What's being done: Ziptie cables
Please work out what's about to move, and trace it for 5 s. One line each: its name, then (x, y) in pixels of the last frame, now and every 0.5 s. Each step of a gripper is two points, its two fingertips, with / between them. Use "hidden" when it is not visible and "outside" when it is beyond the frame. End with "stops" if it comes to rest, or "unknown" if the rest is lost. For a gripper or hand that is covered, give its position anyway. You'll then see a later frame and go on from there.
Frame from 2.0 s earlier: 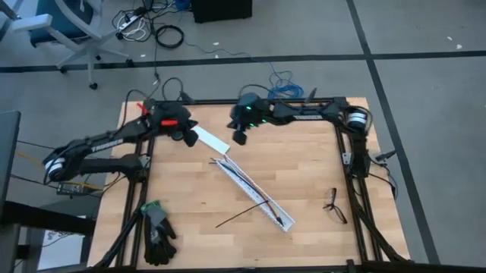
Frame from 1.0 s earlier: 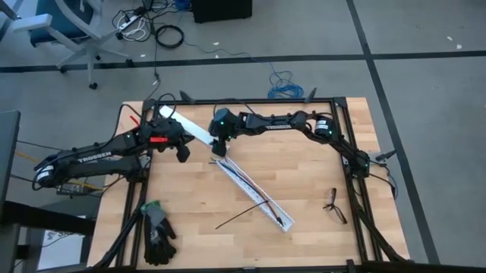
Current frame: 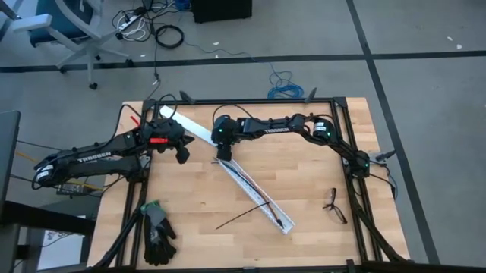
white slotted cable duct: (257, 194) (261, 197) (262, 197) (262, 197) (262, 197) (262, 197) (262, 197) (262, 197) (264, 194) (269, 187) (258, 172)
white duct cover strip: (195, 130) (219, 125) (238, 127) (245, 128) stops
bundle of colored cables: (253, 188) (260, 190) (260, 191) (260, 191) (260, 191) (260, 191) (260, 191) (260, 191) (262, 188) (267, 181) (253, 168)
black zip tie: (243, 215) (238, 209) (238, 208) (238, 207) (238, 207) (238, 207) (238, 207) (238, 207) (242, 206) (253, 205) (252, 193)
robot's left gripper: (194, 139)/(194, 139) (194, 140)/(194, 140) (196, 143)/(196, 143) (209, 149)/(209, 150) (227, 151)/(227, 151) (254, 160)/(254, 160) (260, 164)/(260, 164) (262, 162)/(259, 165) (261, 164)/(258, 166) (256, 159)/(256, 159) (232, 151)/(232, 151)
robot's right gripper: (220, 147)/(221, 140) (242, 138)/(244, 134) (268, 139)/(271, 134) (283, 150)/(285, 146) (270, 141)/(273, 137) (270, 141)/(272, 138) (270, 142)/(273, 138) (273, 145)/(275, 141) (278, 147)/(281, 143) (281, 142)/(283, 138) (276, 140)/(279, 136)

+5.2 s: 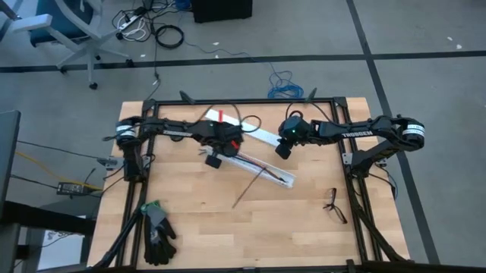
white slotted cable duct: (250, 165) (232, 155) (227, 151) stops
bundle of colored cables: (244, 162) (225, 153) stops
black zip tie: (249, 187) (235, 176) (231, 171) stops
robot's left gripper: (224, 149)/(224, 149) (196, 150)/(196, 150) (202, 144)/(202, 147) (205, 139)/(205, 145) (239, 137)/(239, 144) (247, 145)/(247, 152) (246, 147)/(246, 153) (244, 147)/(244, 154) (242, 146)/(242, 152) (228, 142)/(229, 149) (224, 145)/(226, 151)
robot's right gripper: (276, 140)/(279, 136) (269, 136)/(271, 132) (270, 134)/(272, 130) (271, 133)/(273, 130) (271, 134)/(273, 130) (270, 134)/(272, 129) (275, 146)/(277, 140) (271, 146)/(274, 136) (254, 131)/(258, 121) (231, 131)/(235, 120) (237, 133)/(241, 122)

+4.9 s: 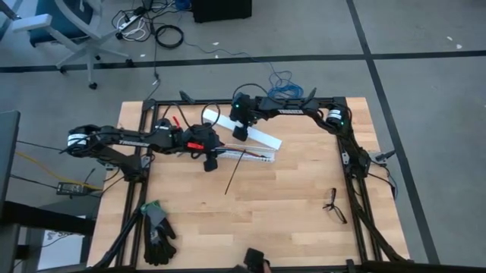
white slotted cable duct: (229, 152) (229, 152) (229, 152) (229, 152) (229, 152) (229, 152) (229, 152) (228, 152) (223, 152) (217, 153) (212, 153)
white duct cover strip: (242, 129) (242, 129) (243, 127) (248, 125) (252, 125) (254, 135) stops
bundle of colored cables: (222, 151) (222, 151) (222, 151) (222, 151) (222, 151) (222, 151) (222, 151) (221, 151) (215, 152) (210, 152) (205, 152)
black zip tie: (234, 171) (234, 171) (234, 171) (234, 171) (234, 171) (234, 171) (234, 171) (232, 171) (224, 172) (216, 174) (211, 174)
robot's left gripper: (224, 145)/(226, 151) (225, 144)/(226, 150) (225, 144)/(226, 150) (225, 144)/(226, 151) (225, 145)/(226, 151) (222, 147)/(223, 153) (237, 144)/(237, 151) (256, 144)/(255, 151) (251, 146)/(251, 147) (238, 151)/(237, 151) (228, 152)/(228, 153)
robot's right gripper: (234, 131)/(239, 120) (243, 136)/(247, 126) (247, 134)/(249, 127) (249, 132)/(252, 125) (253, 127)/(256, 119) (270, 139)/(273, 134) (278, 158)/(282, 154) (278, 164)/(282, 160) (278, 161)/(282, 156) (277, 144)/(281, 139) (259, 136)/(262, 131)

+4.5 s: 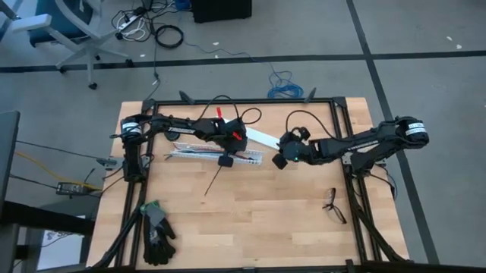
white slotted cable duct: (217, 153) (212, 153) (207, 153) (201, 153) stops
white duct cover strip: (254, 135) (254, 135) (254, 135) (254, 135) (254, 135) (254, 134) (256, 136) (259, 139) (264, 143) (273, 150) (278, 156)
bundle of colored cables: (210, 152) (205, 152) (200, 152) (196, 152) stops
black zip tie: (216, 174) (211, 174) (205, 175) (199, 175) stops
robot's left gripper: (238, 151)/(237, 151) (228, 152)/(228, 153) (221, 152)/(221, 153) stops
robot's right gripper: (277, 144)/(281, 139) (259, 136)/(262, 131) (245, 136)/(249, 126) (256, 140)/(261, 129) (259, 145)/(263, 134) (261, 144)/(263, 137) (261, 145)/(264, 137) (264, 147)/(267, 139) (267, 146)/(270, 138) (278, 158)/(281, 150) (282, 166)/(286, 157)

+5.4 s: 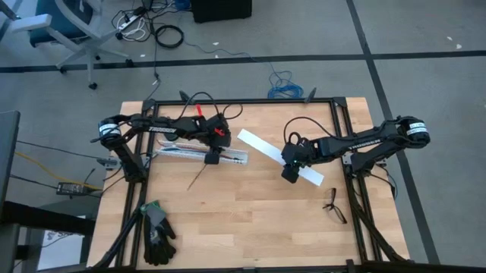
white duct cover strip: (280, 157) (283, 162) (289, 163) (291, 162) (291, 162) (291, 162) (291, 163) (289, 167) (288, 170) stops
robot's left gripper: (226, 145)/(225, 150) (233, 148)/(231, 154) (236, 150)/(235, 155) (237, 148)/(236, 160) (240, 146)/(239, 161) (243, 149)/(242, 165) (244, 151)/(242, 164) stops
robot's right gripper: (284, 166)/(288, 158) (286, 171)/(291, 163) (293, 173)/(297, 164) (296, 171)/(300, 162) (296, 171)/(300, 161) (295, 171)/(300, 161) (296, 171)/(300, 161) (294, 176)/(296, 166) (295, 179)/(297, 169) stops

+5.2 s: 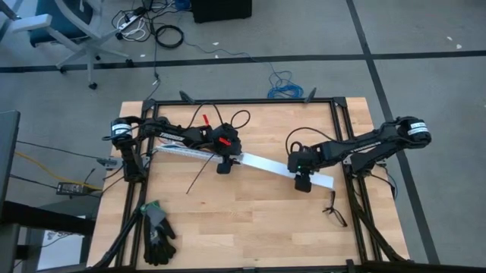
robot's right gripper: (294, 179)/(296, 169) (293, 175)/(294, 166) (292, 177)/(293, 165) (289, 176)/(290, 163) (273, 161)/(276, 150) (265, 159)/(267, 148) (258, 159)/(261, 148) (256, 152)/(258, 146) (248, 153)/(248, 153) stops

